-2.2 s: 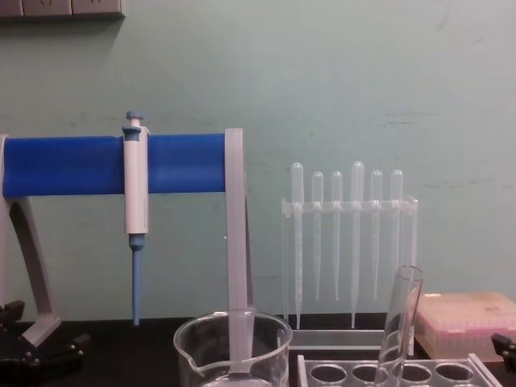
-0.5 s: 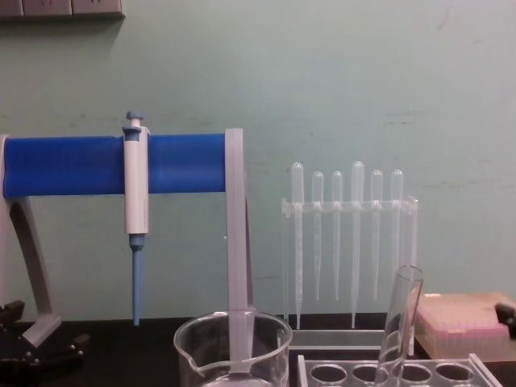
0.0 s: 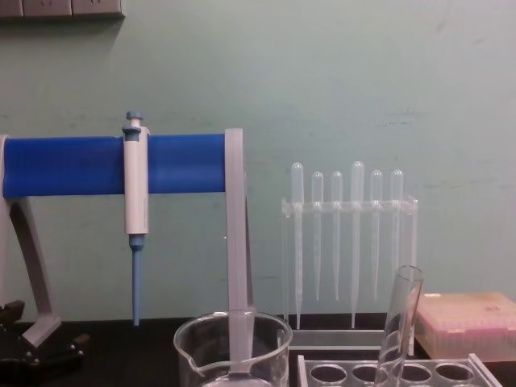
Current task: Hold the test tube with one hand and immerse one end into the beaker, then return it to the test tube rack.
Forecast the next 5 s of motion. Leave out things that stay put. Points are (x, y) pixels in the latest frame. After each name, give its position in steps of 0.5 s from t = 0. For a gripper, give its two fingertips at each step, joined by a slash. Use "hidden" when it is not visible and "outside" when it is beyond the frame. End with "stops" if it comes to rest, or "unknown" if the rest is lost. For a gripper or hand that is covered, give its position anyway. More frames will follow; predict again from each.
glass test tube: (391, 366) (391, 366) (391, 366) (391, 366) (391, 366) (391, 366) (392, 364) (396, 331) (387, 281) (377, 238) (375, 241)
robot's right gripper: outside outside (470, 377)/(478, 307) (396, 364)/(423, 306) (369, 350)/(404, 301) (373, 344)/(400, 306) (385, 332)/(395, 317) (390, 298)/(398, 287) (380, 210)/(387, 201) (364, 192)/(372, 184) (363, 194)/(371, 186)

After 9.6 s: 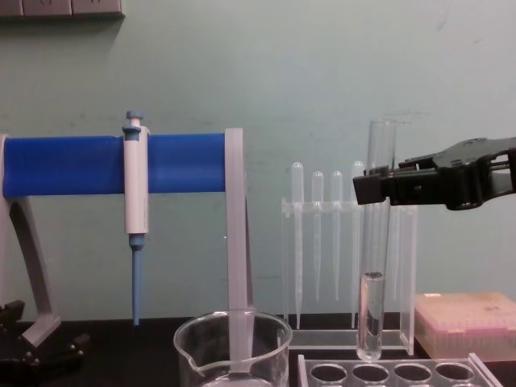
glass test tube: (376, 239) (376, 239) (376, 239) (376, 239) (348, 202) (282, 218) (231, 240) (242, 284) (249, 319) (256, 335) (254, 339)
robot's right gripper: (364, 193)/(372, 185) (364, 193)/(372, 185) (364, 193)/(372, 185) (364, 193)/(372, 185) (336, 151)/(345, 145) (243, 140)/(255, 135) (217, 193)/(231, 185) (229, 242)/(242, 232) (235, 278)/(248, 267) (241, 297)/(254, 286) (237, 303)/(250, 292)

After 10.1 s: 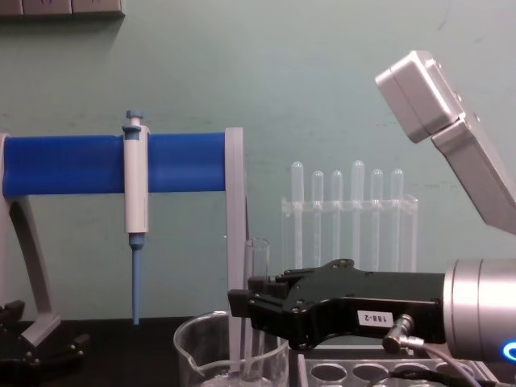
glass test tube: (254, 339) (254, 339) (254, 339) (254, 339) (254, 339) (254, 339) (254, 339) (254, 339) (254, 339) (254, 339) (249, 281)
robot's right gripper: (238, 302)/(251, 291) (238, 302)/(251, 291) (238, 302)/(251, 291) (238, 302)/(251, 291) (238, 302)/(251, 291) (238, 302)/(251, 291) (238, 302)/(251, 291) (238, 302)/(251, 291) (238, 302)/(251, 291) (238, 302)/(251, 291) (234, 248)/(247, 240)

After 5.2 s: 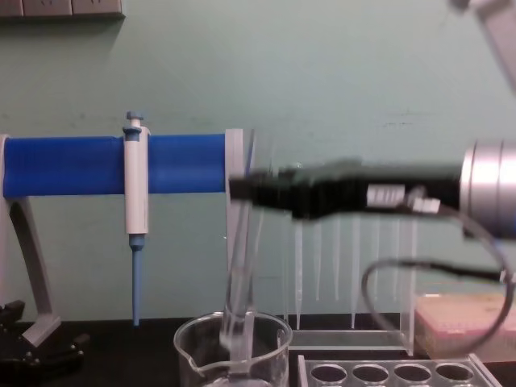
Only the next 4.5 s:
glass test tube: (246, 243) (321, 235) (397, 228) (404, 262) (400, 292) (397, 322) (395, 347) (397, 353) (399, 361) (398, 362)
robot's right gripper: (238, 196)/(251, 189) (302, 98)/(314, 94) (404, 164)/(414, 158) (394, 221)/(404, 213) (388, 248)/(399, 239) (387, 285)/(398, 275) (387, 311)/(397, 301) (382, 313)/(398, 296) (385, 226)/(428, 205) (484, 202)/outside

